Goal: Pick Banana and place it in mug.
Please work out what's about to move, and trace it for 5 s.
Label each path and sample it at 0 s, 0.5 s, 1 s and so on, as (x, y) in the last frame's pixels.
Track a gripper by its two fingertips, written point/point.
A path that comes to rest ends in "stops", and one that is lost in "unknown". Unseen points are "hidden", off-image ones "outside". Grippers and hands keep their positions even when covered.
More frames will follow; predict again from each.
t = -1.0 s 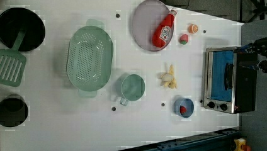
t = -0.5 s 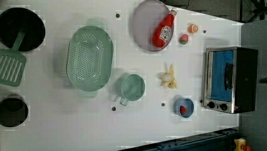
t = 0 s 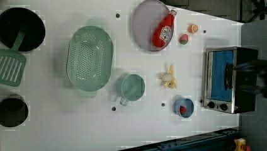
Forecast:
peeled toy banana: (169, 78) (169, 78) (169, 78) (168, 78) (169, 76) (170, 75) (188, 79) (217, 82) (193, 92) (170, 99) (148, 95)
black robot gripper: (233, 68)/(239, 87) (190, 78)/(201, 91) (178, 77)/(188, 89) (168, 78)/(177, 88) (168, 73)/(177, 82) (170, 74)/(178, 80) (188, 77)/(198, 83) (221, 79)/(232, 88) (195, 90)/(208, 98) (170, 97)/(183, 106) (149, 93)/(160, 102)

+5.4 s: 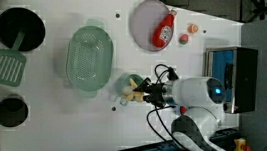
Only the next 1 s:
black robot gripper: (133, 91)/(143, 98) (132, 85)/(144, 101) (162, 74)/(173, 93)

